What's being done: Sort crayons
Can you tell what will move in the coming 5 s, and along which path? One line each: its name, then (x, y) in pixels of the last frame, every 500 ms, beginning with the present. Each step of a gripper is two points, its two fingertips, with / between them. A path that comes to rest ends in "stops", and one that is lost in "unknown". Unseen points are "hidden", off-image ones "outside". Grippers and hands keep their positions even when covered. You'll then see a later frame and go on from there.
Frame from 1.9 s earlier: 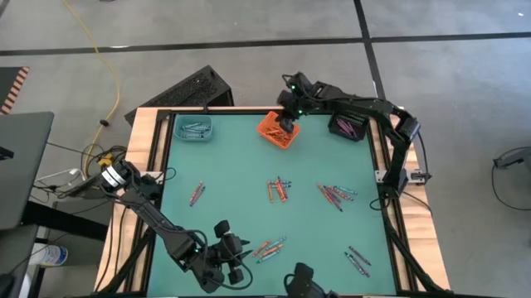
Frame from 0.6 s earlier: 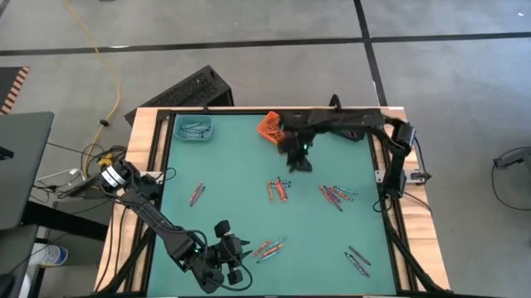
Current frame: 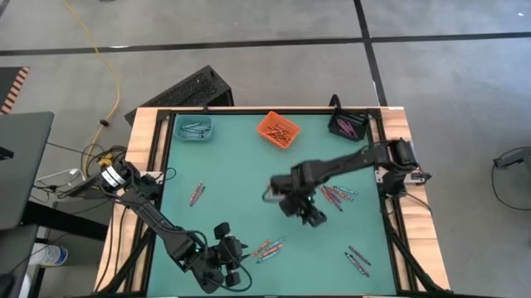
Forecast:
robot's left gripper: (249, 248)/(251, 255) (243, 251)/(243, 259) (248, 244)/(248, 251) (253, 235)/(252, 241) (260, 216)/(259, 222) (264, 196)/(263, 202) (266, 203)/(265, 209) stops
robot's right gripper: (304, 224)/(299, 218) (319, 250)/(314, 242) (331, 284)/(326, 275) outside/(330, 295) (341, 285)/(343, 275) (366, 263)/(371, 257) (365, 257)/(371, 251) (362, 256)/(367, 251) (359, 259)/(364, 254) stops

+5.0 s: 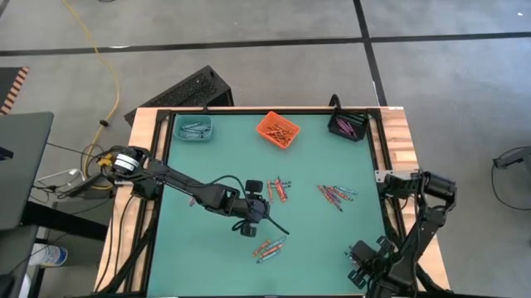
purple crayon: (359, 255) (354, 247) (339, 227) (322, 203) hidden hidden hidden hidden (345, 125) stops
robot's right gripper: (362, 257)/(362, 257) (356, 248)/(356, 248) (342, 228)/(342, 228) (323, 190)/(323, 190) (333, 141)/(333, 141) (339, 125)/(339, 125) (348, 123)/(348, 123) (353, 121)/(353, 121) (351, 121)/(353, 120) (351, 121)/(354, 118) (340, 143)/(342, 140)

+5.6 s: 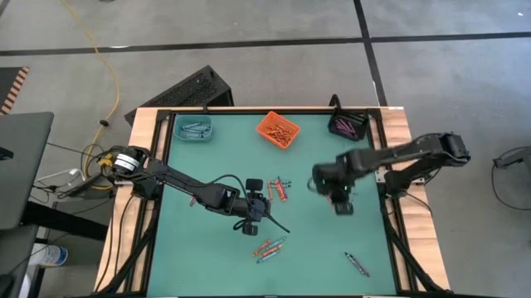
purple crayon: (359, 266) (359, 266) (359, 266) (359, 266) (359, 266) (359, 266) (359, 266) (359, 266) (359, 265) (359, 254) (350, 236)
teal crayon: (354, 263) (354, 263) (354, 263) (354, 263) (354, 263) (354, 263) (354, 263) (354, 263) (351, 272) stops
robot's right gripper: (333, 203)/(333, 199) (336, 236)/(334, 231) (347, 256)/(347, 251) (362, 274)/(363, 269) (367, 275)/(369, 270) (370, 275)/(372, 270) (368, 276)/(371, 272) (369, 271)/(371, 269) (369, 269)/(369, 268) (370, 256)/(370, 256) (362, 241)/(362, 241)

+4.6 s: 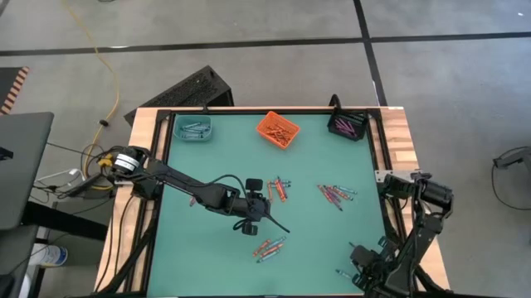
purple crayon: (358, 251) (348, 232) (329, 179) hidden hidden (346, 123) (346, 124) (345, 124) (345, 125) hidden (345, 125)
robot's right gripper: (369, 255)/(369, 255) (355, 233)/(355, 233) (328, 184)/(328, 184) (346, 135)/(346, 135) (360, 131)/(360, 131) (359, 127)/(359, 127) (359, 123)/(359, 123) (356, 122)/(358, 120) (356, 123)/(359, 120) (347, 151)/(349, 148) (349, 182)/(350, 179)

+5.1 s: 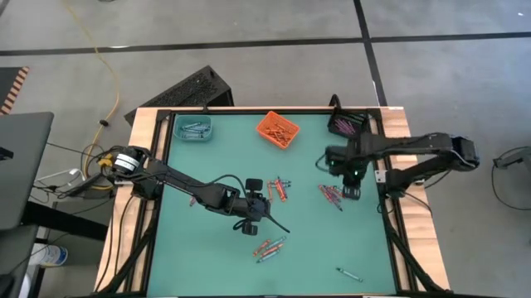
teal crayon: (349, 274) (349, 274) (349, 274) (349, 274) hidden hidden hidden hidden hidden hidden (290, 274)
robot's left gripper: (267, 203)/(267, 210) (267, 203)/(267, 210) (268, 203)/(267, 210) (275, 204)/(274, 211) (277, 205)/(276, 212) (276, 206)/(276, 212) (276, 206)/(276, 213) (275, 210)/(275, 217) (280, 225)/(279, 232) (286, 253)/(284, 260) (286, 265)/(284, 272)
robot's right gripper: (349, 187)/(350, 184) (350, 224)/(350, 220) (349, 275)/(349, 271) (352, 291)/(352, 287) (350, 280)/(351, 276) (349, 277)/(350, 272) (349, 276)/(350, 273) (349, 274)/(349, 273) (346, 268)/(346, 268) (318, 265)/(318, 265) (294, 271)/(294, 271)

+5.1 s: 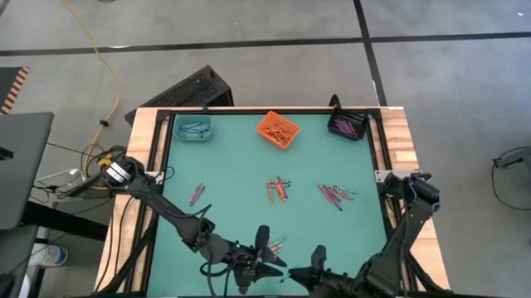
teal crayon: (290, 274) (283, 275) (281, 274) (279, 272) (280, 271) (279, 264) hidden hidden hidden hidden (192, 130)
robot's left gripper: (286, 267)/(283, 274) (282, 279)/(279, 286) (282, 280)/(279, 287) (281, 282)/(279, 285) (280, 282)/(280, 283) (281, 267)/(281, 267) (261, 202)/(260, 203) (231, 151)/(231, 151) (208, 126)/(208, 126) (201, 126)/(201, 126) (200, 118)/(201, 124)
robot's right gripper: (290, 272)/(290, 272) (283, 272)/(283, 272) (280, 272)/(280, 272) (280, 272)/(280, 272) (281, 271)/(281, 271) (282, 254)/(282, 246) (299, 248)/(303, 234) (305, 263)/(310, 250) (302, 268)/(306, 255) stops

